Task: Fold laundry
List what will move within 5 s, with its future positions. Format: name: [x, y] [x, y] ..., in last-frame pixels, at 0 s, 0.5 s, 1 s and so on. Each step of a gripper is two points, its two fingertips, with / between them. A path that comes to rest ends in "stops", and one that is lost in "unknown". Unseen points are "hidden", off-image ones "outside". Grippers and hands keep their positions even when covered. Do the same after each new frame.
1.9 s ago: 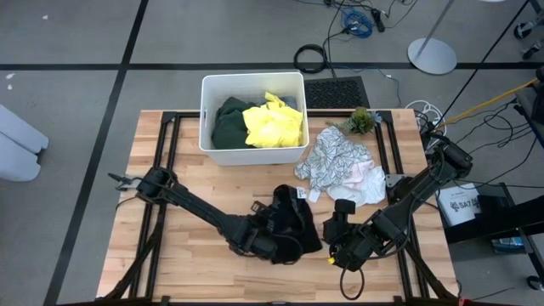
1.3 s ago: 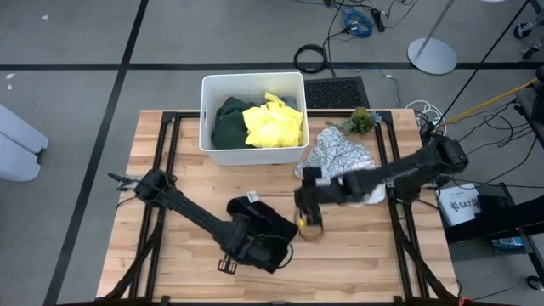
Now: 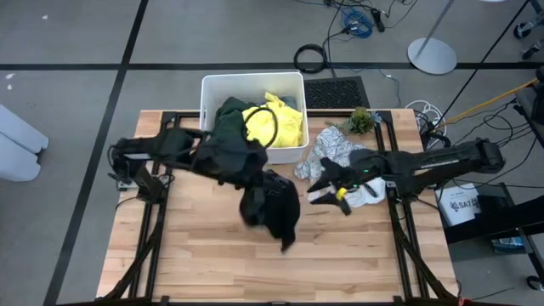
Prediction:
black garment: [269, 202] [283, 232] [280, 252] [279, 252] [279, 252] [279, 250] [280, 236] [284, 222] stops
robot's left gripper: [279, 189]/[279, 189] [250, 243]/[250, 244] [234, 287]/[234, 288] [234, 289]/[234, 289] [237, 291]/[237, 292] [239, 290]/[239, 290] [257, 260]/[257, 260] [279, 238]/[279, 239] [285, 245]/[285, 245] [285, 244]/[285, 244] [291, 239]/[291, 240]
robot's right gripper: [309, 202]/[306, 192] [316, 221]/[312, 211] [279, 220]/[278, 210] [272, 232]/[272, 223] [267, 232]/[266, 221] [264, 227]/[264, 226] [287, 187]/[287, 187] [295, 221]/[295, 221] [289, 239]/[289, 239] [291, 244]/[291, 242] [292, 251]/[289, 236]

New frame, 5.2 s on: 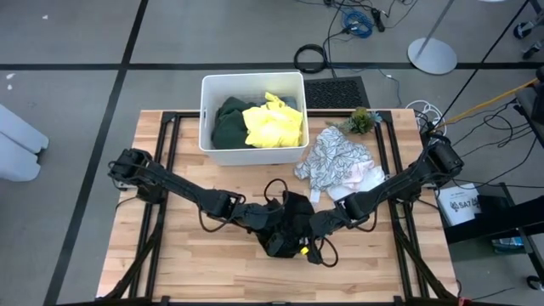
black garment: [286, 224] [285, 224] [283, 212] [279, 181] [269, 250] [272, 256] [279, 250] [293, 223] [303, 204] [305, 199] [304, 196]
robot's left gripper: [292, 238]/[292, 238] [287, 235]/[290, 241] [264, 211]/[267, 219] [247, 183]/[251, 191] [248, 186]/[252, 195] [248, 184]/[252, 193] [248, 184]/[252, 193] [248, 184]/[252, 193] [249, 185]/[253, 194] stops
robot's right gripper: [288, 252]/[286, 236] [285, 238]/[285, 236] [290, 223]/[290, 223] [294, 174]/[295, 174] [276, 239]/[276, 239] [286, 222]/[286, 221] [289, 250]/[289, 249] [302, 197]/[302, 196] [302, 210]/[302, 209] [304, 213]/[305, 200] [305, 208]/[309, 194]

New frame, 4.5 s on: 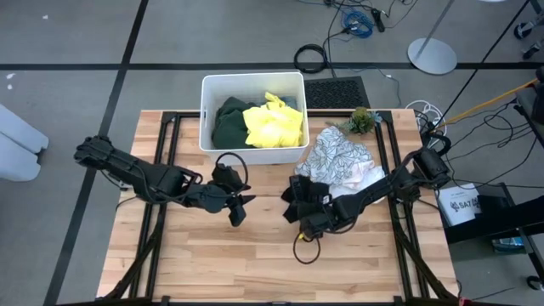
black garment: [305, 199] [304, 196] [299, 193] [276, 175] [249, 121] [233, 112] [236, 118] stops
robot's left gripper: [251, 188]/[255, 197] [251, 188]/[255, 197] [250, 188]/[254, 197] [242, 180]/[246, 190] [241, 188]/[243, 198] [240, 192]/[242, 203] [240, 192]/[242, 203] [240, 192]/[242, 202] [240, 186]/[243, 196] [247, 189]/[251, 199] [255, 199]/[258, 210]
robot's right gripper: [304, 213]/[305, 200] [305, 208]/[309, 194] [305, 205]/[305, 203] [284, 180]/[284, 179] [256, 111]/[257, 109] [236, 117]/[237, 116] [241, 132]/[244, 125] [241, 128]/[247, 110] [283, 128]/[289, 107] [316, 161]/[322, 140] [334, 177]/[345, 161]

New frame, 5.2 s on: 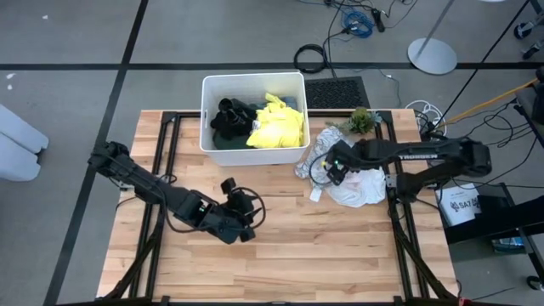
grey leaf-patterned garment: [332, 160] [332, 160] [332, 162] [332, 164] [329, 190] [315, 244] [311, 255] stops
robot's left gripper: [258, 198]/[262, 208] [263, 196]/[267, 206] [263, 198]/[267, 208] [263, 198]/[267, 208] [264, 195]/[268, 205] [259, 197]/[262, 207] [259, 196]/[262, 206] [262, 195]/[266, 205] [264, 198]/[268, 208] [291, 224]/[293, 233] [299, 218]/[302, 225]
robot's right gripper: [335, 170]/[348, 157] [335, 155]/[346, 146] [338, 154]/[340, 151] [342, 149]/[342, 149] [340, 169]/[340, 169] [317, 210]/[317, 210] [345, 209]/[345, 209] [358, 215]/[360, 206] [318, 214]/[320, 204] [329, 227]/[331, 218] [324, 227]/[326, 218]

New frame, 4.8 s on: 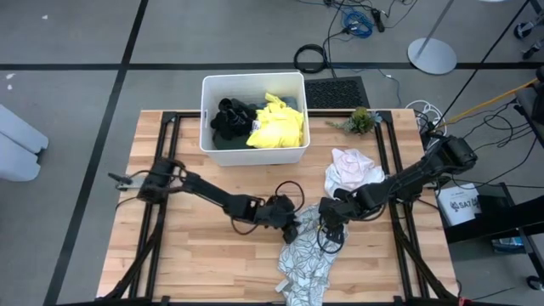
grey leaf-patterned garment: [310, 252] [308, 251] [305, 247] [283, 183] [285, 191] [284, 197] [282, 203] [281, 208] [281, 207] [281, 207] [285, 204]
robot's left gripper: [296, 219]/[300, 226] [297, 219]/[299, 224] [288, 199]/[288, 200] [257, 151]/[257, 151] [254, 202]/[254, 202] [248, 259]/[248, 259] [243, 234]/[243, 235] [244, 200]/[244, 200] [235, 186]/[239, 194] [233, 188]/[238, 199] [231, 195]/[236, 206]
robot's right gripper: [326, 226]/[328, 217] [324, 225]/[325, 217] [322, 217]/[322, 217] [317, 158]/[317, 158] [324, 216]/[324, 216] [332, 269]/[332, 269] [322, 239]/[322, 239] [316, 192]/[316, 192] [317, 185]/[318, 180] [320, 186]/[323, 175] [332, 185]/[332, 184]

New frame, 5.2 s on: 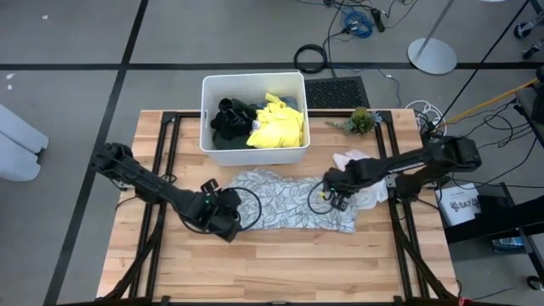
grey leaf-patterned garment: [287, 202] [289, 202] [288, 201] [279, 201] [269, 201] [260, 200] stops
robot's left gripper: [231, 197]/[236, 208] [287, 212]/[291, 224] [295, 200]/[299, 206] [292, 195]/[296, 200] [254, 183]/[259, 190] [239, 182]/[245, 189] [239, 186]/[244, 193] stops
robot's right gripper: [340, 189]/[340, 188] [333, 197]/[333, 197] [332, 199]/[332, 199] [315, 196]/[315, 195] [291, 192]/[291, 192] [251, 201]/[253, 197] [268, 213]/[272, 200] [282, 209]/[283, 206] [267, 207]/[267, 207] [265, 214]/[265, 214] [279, 226]/[279, 226]

